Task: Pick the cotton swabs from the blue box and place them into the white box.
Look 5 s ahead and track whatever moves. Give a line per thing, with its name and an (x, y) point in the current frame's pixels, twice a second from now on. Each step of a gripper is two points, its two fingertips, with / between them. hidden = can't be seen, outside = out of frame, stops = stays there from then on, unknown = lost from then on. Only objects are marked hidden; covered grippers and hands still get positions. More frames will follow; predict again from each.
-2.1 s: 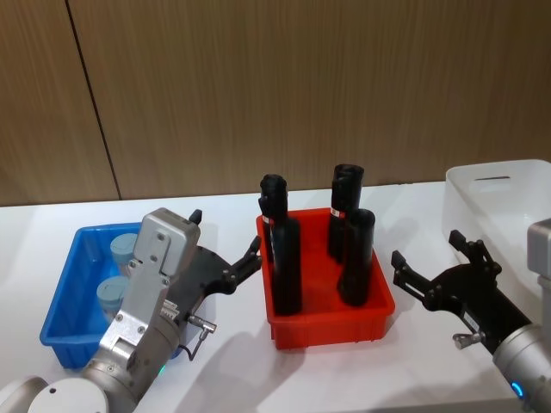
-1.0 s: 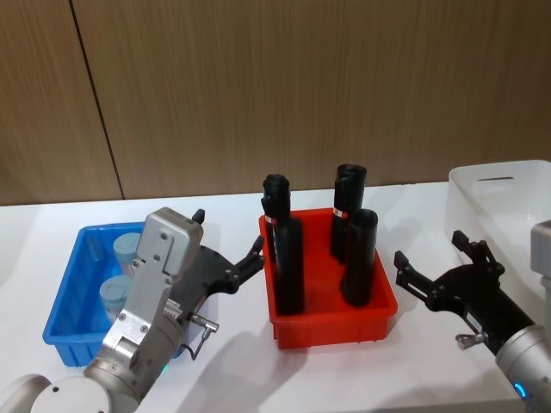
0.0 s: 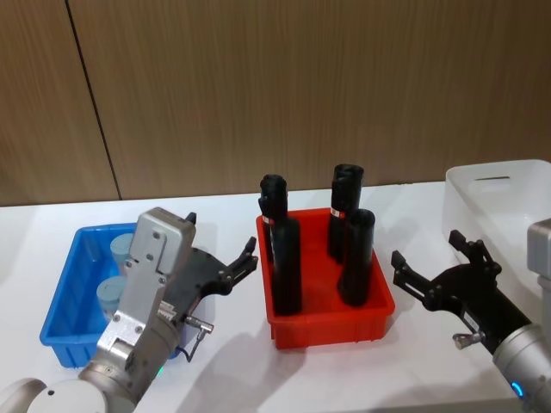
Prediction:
cotton swab jar with blue lid: (119, 304) (119, 304) (119, 304) (119, 304) (119, 304) (119, 304) (119, 304) (119, 304) (124, 301) (128, 294) (148, 261)
robot's left gripper: (193, 222)/(249, 246) (167, 233)/(225, 252) (133, 259)/(191, 269) (105, 284)/(161, 286) (88, 299)/(143, 298) (90, 299)/(142, 297) (98, 293)/(149, 292) (103, 294)/(153, 294) (109, 296)/(145, 296) (109, 284)/(143, 286) (127, 242)/(161, 248)

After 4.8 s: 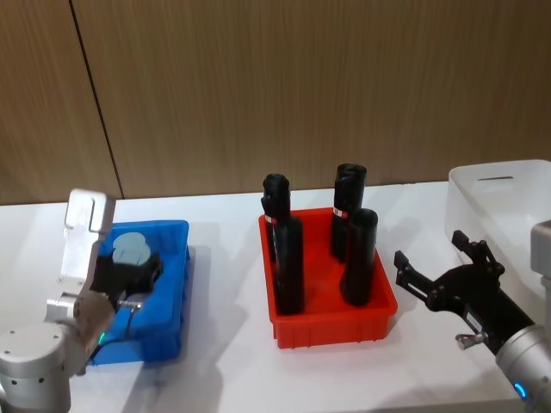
cotton swab jar with blue lid: (135, 273) (167, 243) (204, 232) (244, 238) (278, 251) (294, 274) (291, 268) (288, 263) stops
robot's left gripper: (117, 258)/(151, 262) (147, 224)/(181, 232) (192, 215)/(223, 228) (236, 218)/(265, 234) (272, 228)/(295, 247) (290, 250)/(308, 273) (286, 244)/(306, 266) (284, 239)/(305, 261) stops
robot's right gripper: (396, 254)/(451, 234) (396, 254)/(451, 234) (396, 254)/(451, 234) (396, 254)/(451, 234) (396, 254)/(451, 234) (396, 254)/(451, 234) (395, 254)/(450, 234) (384, 264)/(436, 239) (363, 281)/(407, 248) (340, 296)/(378, 256) (316, 306)/(350, 261)

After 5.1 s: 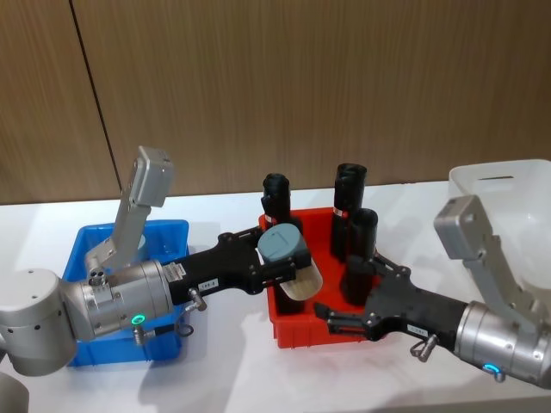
cotton swab jar with blue lid: (290, 262) (290, 262) (289, 262) (288, 262) (291, 259) (297, 255) (304, 250) (344, 237) (408, 214) (472, 191) (506, 197)
robot's right gripper: (313, 306)/(346, 261) (299, 302)/(332, 255) (286, 299)/(317, 251) (277, 296)/(309, 248) (277, 286)/(298, 255) (276, 285)/(297, 254) (285, 277)/(307, 248) (329, 260)/(353, 235) (394, 233)/(422, 214) (457, 207)/(487, 194) (499, 198)/(532, 188)

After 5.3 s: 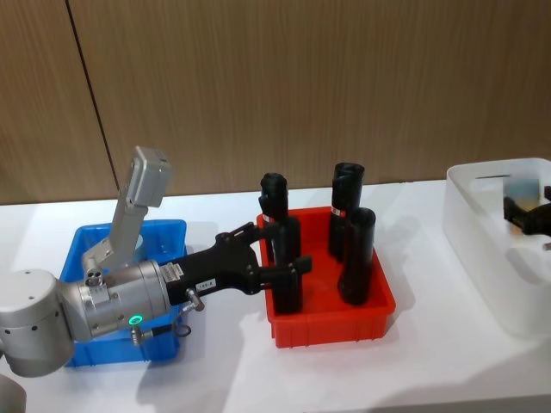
cotton swab jar with blue lid: (522, 205) (521, 249) stops
robot's left gripper: (277, 233)/(308, 265) (277, 233)/(308, 265) (271, 234)/(306, 267) (258, 235)/(298, 266) (241, 232)/(286, 262) (223, 227)/(273, 256) (203, 221)/(258, 247) (199, 220)/(255, 245) stops
robot's right gripper: (507, 200)/(544, 190) (508, 201)/outside (492, 207)/(542, 193) (459, 222)/(509, 206) (428, 238)/(479, 219) (403, 250)/(457, 230) (396, 254)/(451, 234) (396, 254)/(451, 234) (394, 257)/(449, 237) (386, 268)/(436, 247) (371, 270)/(417, 249)

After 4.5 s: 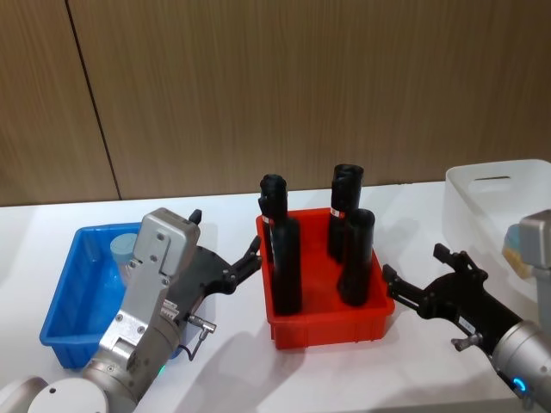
black garbage bag roll: (356, 257) (356, 257) (356, 257) (356, 257) (356, 257) (356, 257) (355, 256) (354, 255) (354, 231) (391, 178) (447, 154)
robot's right gripper: (386, 268)/(436, 247) (371, 270)/(417, 249) (361, 266)/(406, 246) (357, 256)/(400, 238) (347, 251)/(389, 234) (340, 246)/(383, 229) (340, 243)/(375, 229) (343, 236)/(364, 229) (347, 210)/(365, 203) (384, 158)/(401, 153) (444, 127)/(463, 122)

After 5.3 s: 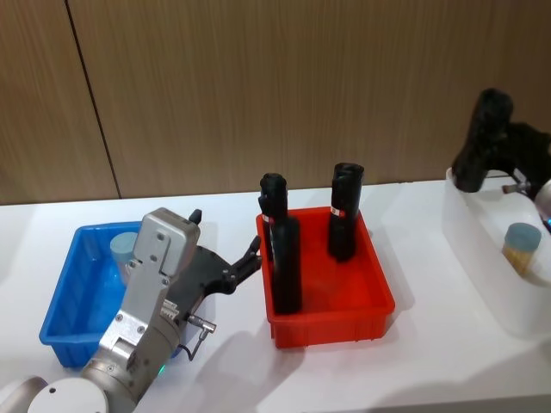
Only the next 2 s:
cotton swab jar with blue lid: (521, 249) (521, 249) (525, 250) (533, 251) (535, 252)
black garbage bag roll: (481, 140) (514, 148) (506, 195) (503, 240) (503, 240)
robot's right gripper: (476, 122)/(496, 118) (509, 130)/(529, 125) (506, 139)/(542, 133) (498, 144)/(549, 135) (498, 144)/(549, 136)

